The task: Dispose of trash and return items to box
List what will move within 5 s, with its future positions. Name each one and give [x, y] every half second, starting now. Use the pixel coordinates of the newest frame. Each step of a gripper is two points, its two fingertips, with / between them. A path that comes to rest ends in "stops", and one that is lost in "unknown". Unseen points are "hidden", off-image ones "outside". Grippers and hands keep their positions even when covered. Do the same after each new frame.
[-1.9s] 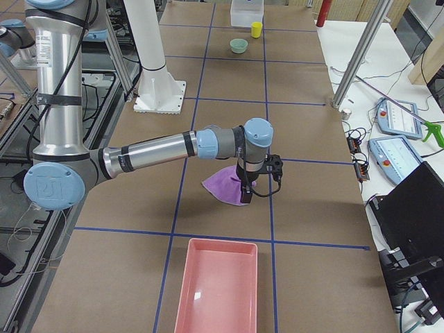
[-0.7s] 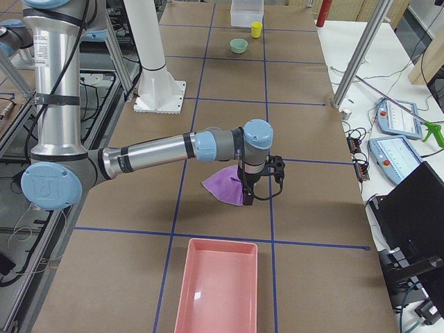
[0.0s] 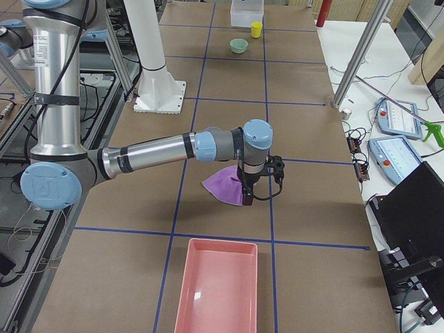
yellow cup: [257, 30] [257, 30] [257, 30] [257, 30] [257, 30] [257, 30] [258, 29] [258, 29] [258, 18] [257, 6] [256, 4]
robot's left gripper: outside/[242, 4] outside/[242, 4] [251, 2]/[249, 8] [260, 13]/[259, 19] [259, 21]/[258, 27] [258, 25]/[257, 29] [256, 28]/[256, 31] [257, 30]/[257, 30] [260, 18]/[260, 18] [258, 2]/[258, 2] [253, 3]/[253, 3]

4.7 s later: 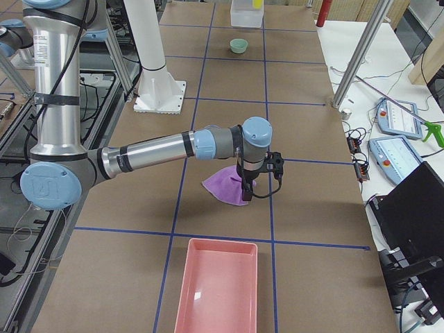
yellow cup: [257, 2] [255, 5] [254, 8] [253, 11] [253, 12] [253, 12] [253, 13] [253, 13] hidden hidden [253, 13]
robot's left gripper: [257, 2]/[257, 2] [253, 3]/[253, 3] [252, 10]/[252, 10] [251, 13]/[251, 13] [252, 13]/[251, 14] [256, 8]/[254, 12] [256, 13]/[256, 17] [249, 30]/[249, 35] [242, 40]/[241, 46] [240, 45]/[240, 46] [241, 40]/[241, 40]

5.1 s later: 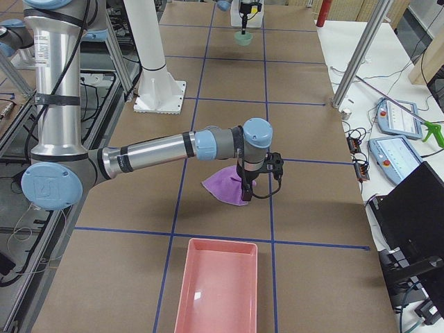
mint green bowl: [243, 38] [249, 19] [254, 1] [249, 1] [245, 1] [245, 4] [245, 7] stops
robot's left gripper: [242, 37]/[242, 37] [250, 15]/[249, 15] outside outside [246, 4]/[246, 4] [252, 2]/[251, 3] outside outside/[255, 3] [253, 0]/[254, 4] stops
robot's right gripper: [243, 177]/[245, 199] [243, 177]/[245, 198] [243, 177]/[245, 198] [243, 176]/[245, 198] [243, 176]/[244, 197] [244, 176]/[245, 197] [243, 175]/[244, 195] [244, 170]/[243, 189] [241, 175]/[241, 193] [240, 180]/[240, 184] [241, 174]/[241, 174]

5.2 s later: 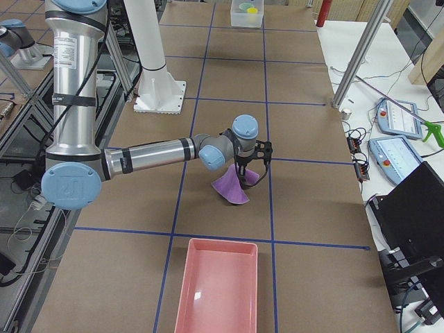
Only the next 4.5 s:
purple cloth: [234, 184] [231, 216] [227, 247] [223, 266] [219, 273] [216, 278] stops
robot's right gripper: [242, 171]/[242, 171] [244, 188]/[244, 189] [241, 226]/[241, 226] [222, 259]/[222, 260] [231, 233]/[232, 248] [239, 188]/[239, 211] [238, 183]/[239, 205] stops

